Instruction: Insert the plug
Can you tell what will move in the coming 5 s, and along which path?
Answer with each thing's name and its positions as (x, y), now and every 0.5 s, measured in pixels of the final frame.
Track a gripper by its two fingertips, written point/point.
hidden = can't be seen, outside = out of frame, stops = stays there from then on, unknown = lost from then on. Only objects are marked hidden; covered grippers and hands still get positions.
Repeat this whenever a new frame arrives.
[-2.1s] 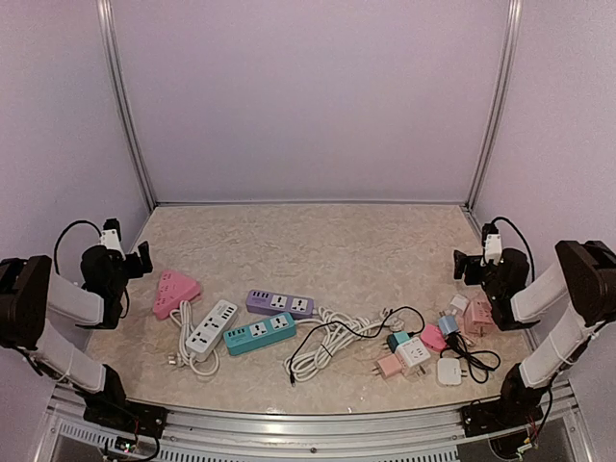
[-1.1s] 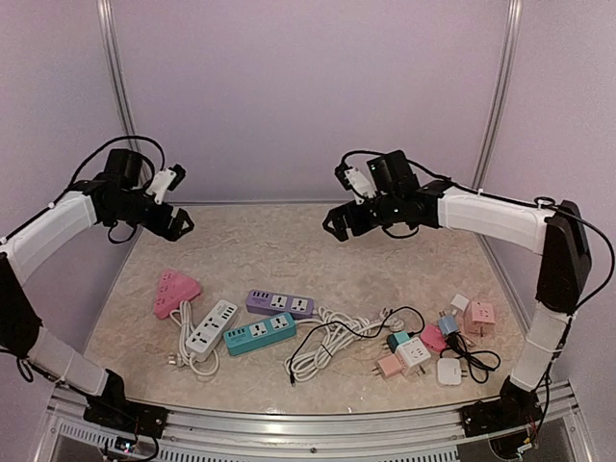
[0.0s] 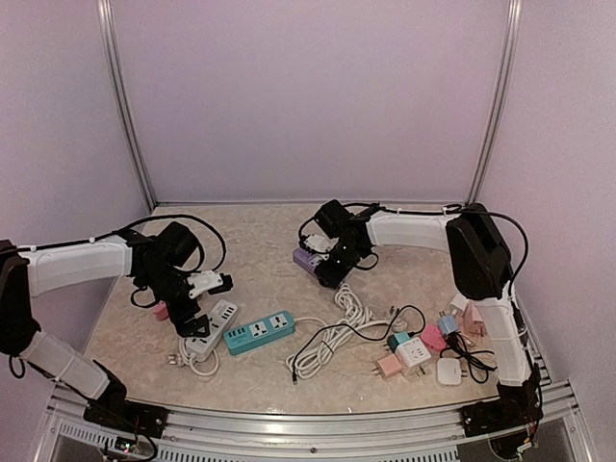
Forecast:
purple power strip: (318, 267) hidden hidden (398, 234) (403, 230) (411, 225) (411, 225) hidden hidden hidden (411, 225)
teal power strip: (260, 332) (260, 332) (260, 332) (266, 325) (312, 288) (362, 250) (363, 248) (363, 248) (363, 248) hidden (363, 248)
white power strip: (212, 329) (212, 329) (212, 329) (210, 328) (208, 327) (204, 325) (195, 322) (222, 326) (249, 330) (249, 330) (255, 331)
robot's left gripper: (195, 303)/(207, 335) (188, 298)/(202, 328) (187, 292)/(201, 323) (172, 292)/(189, 319) (205, 303)/(217, 336) (207, 319)/(220, 341) (202, 311)/(207, 326) (260, 322)/(259, 339) (252, 318)/(250, 353) (175, 274)/(184, 304) (151, 292)/(165, 318)
robot's right gripper: (324, 284)/(337, 269) (371, 244)/(397, 228) (285, 321)/(293, 285) (276, 334)/(276, 308) (326, 291)/(334, 279) (354, 260)/(378, 248) (364, 236)/(392, 226) (362, 252)/(391, 243) (340, 270)/(370, 253) (274, 313)/(286, 283) (260, 340)/(261, 322)

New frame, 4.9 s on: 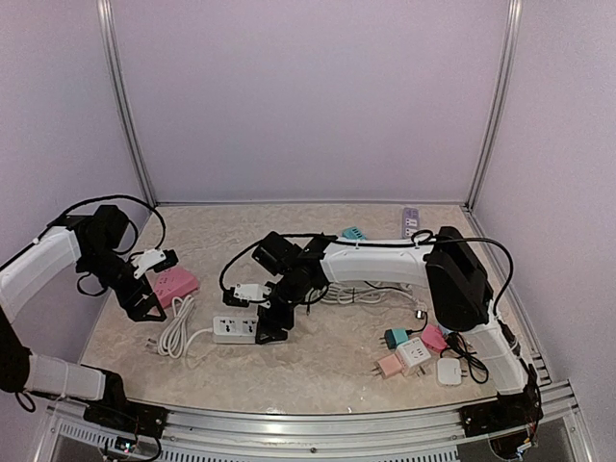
white power strip: (249, 330) (296, 339) (303, 340) stops
white cube plug adapter: (413, 355) (413, 355) (413, 355) (413, 355) (413, 355) (410, 348) (383, 301) (291, 192) (250, 163) (252, 172) (250, 192)
robot's left gripper: (151, 293)/(164, 318) (156, 292)/(170, 317) (160, 296)/(174, 322) (161, 292)/(175, 318) (165, 289)/(180, 315) (164, 289)/(179, 316) (160, 257)/(177, 283) (148, 170)/(167, 203) (167, 141)/(182, 188) (205, 156)/(217, 223) (212, 147)/(220, 207)
robot's right gripper: (259, 342)/(261, 317) (309, 350)/(309, 333) (319, 356)/(322, 319) (354, 293)/(389, 272) (397, 359)/(429, 349) (401, 356)/(425, 350) (380, 283)/(405, 281) (282, 177)/(303, 172) (245, 173)/(265, 161) (249, 180)/(269, 168) (247, 208)/(264, 192)

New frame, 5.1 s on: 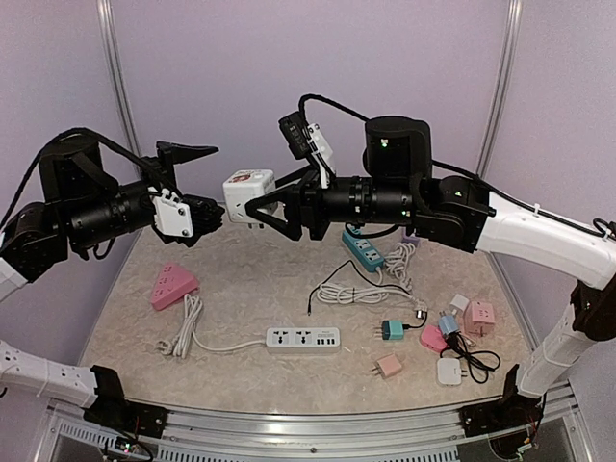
white cube plug adapter: (249, 196) (248, 197) (248, 197) (249, 204) (252, 241) (254, 251) hidden hidden hidden hidden (306, 325)
robot's left gripper: (215, 150)/(222, 209) (227, 167)/(229, 225) (232, 176)/(234, 220) (232, 184)/(235, 219) (244, 232)/(236, 258) (248, 239)/(238, 263) (227, 215)/(215, 263) (165, 292)/(175, 318) (187, 272)/(198, 286) (195, 298)/(202, 304) (188, 311)/(195, 319)
robot's right gripper: (247, 208)/(264, 192) (247, 209)/(263, 194) (246, 208)/(261, 193) (246, 210)/(262, 194) (248, 233)/(275, 205) (245, 261)/(258, 243) (270, 258)/(292, 249) (304, 271)/(328, 268) (304, 273)/(328, 270) (303, 280)/(328, 279) (299, 320)/(325, 318)

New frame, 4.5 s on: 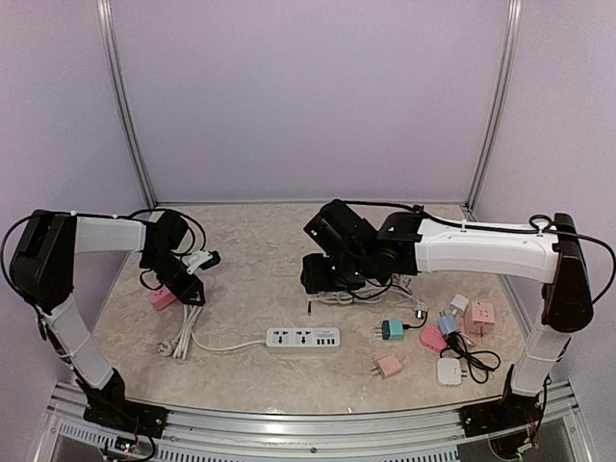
robot's left gripper: (195, 298)/(202, 304) (188, 311)/(195, 319) (173, 302)/(188, 317) (170, 294)/(186, 310) (169, 293)/(185, 309) (168, 292)/(185, 309) (164, 287)/(183, 305) (161, 281)/(184, 302) (160, 278)/(183, 298) (158, 277)/(181, 297) (155, 276)/(179, 295)
robot's right gripper: (303, 280)/(328, 279) (299, 320)/(325, 318) (283, 321)/(308, 319) (283, 327)/(308, 324) (282, 327)/(306, 320) (283, 326)/(307, 318) (285, 327)/(309, 320) (286, 328)/(311, 321) (290, 333)/(314, 325) stops

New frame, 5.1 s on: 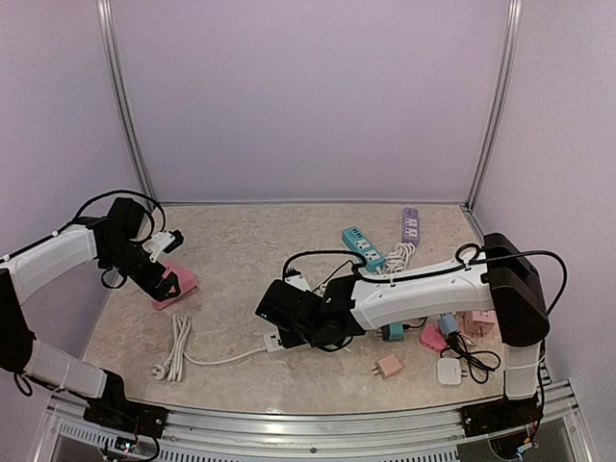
robot's left gripper: (154, 274)/(178, 293) (152, 269)/(177, 289) (151, 267)/(176, 287) (151, 267)/(175, 286) (149, 267)/(174, 286) (146, 264)/(172, 283) (145, 262)/(170, 281) (145, 261)/(170, 280) (190, 314)/(200, 348) (206, 332)/(208, 368) (203, 311)/(210, 341)
robot's right gripper: (291, 332)/(315, 326) (288, 330)/(314, 320) (285, 335)/(323, 318) (295, 296)/(302, 294) (297, 312)/(297, 312) (320, 289)/(358, 284) (383, 347)/(420, 346) (387, 331)/(418, 346) (389, 319)/(420, 333) (388, 312)/(419, 322) (384, 313)/(413, 319)

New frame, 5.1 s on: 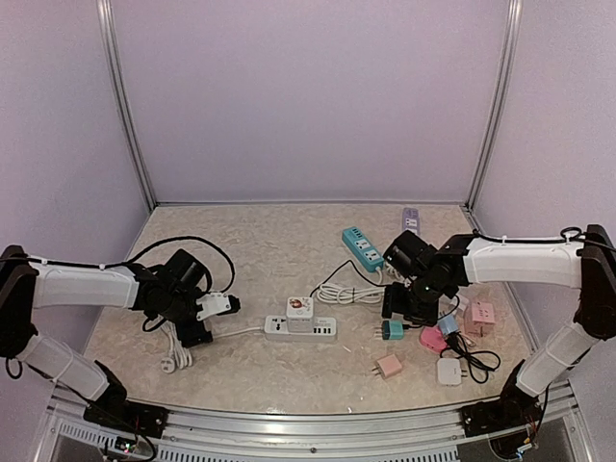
small peach charger plug: (389, 366) (389, 366) (389, 366) (389, 366) (377, 349) (338, 270) (299, 190) (279, 166) (264, 160) (249, 154) (250, 182)
robot's left gripper: (203, 311)/(210, 341) (199, 312)/(205, 344) (199, 293)/(207, 327) (194, 297)/(203, 332) (193, 298)/(202, 332) (188, 295)/(198, 329) (183, 184)/(200, 214) (227, 162)/(242, 191) (239, 158)/(249, 177) (240, 159)/(243, 164) (236, 198)/(237, 206)
robot's right gripper: (384, 314)/(413, 321) (382, 312)/(411, 317) (378, 345)/(410, 360) (377, 349)/(402, 375) (374, 353)/(396, 372) (359, 329)/(374, 337) (297, 172)/(315, 180) (254, 146)/(271, 155) (244, 142)/(260, 152) (242, 143)/(258, 153) (250, 169)/(273, 160)

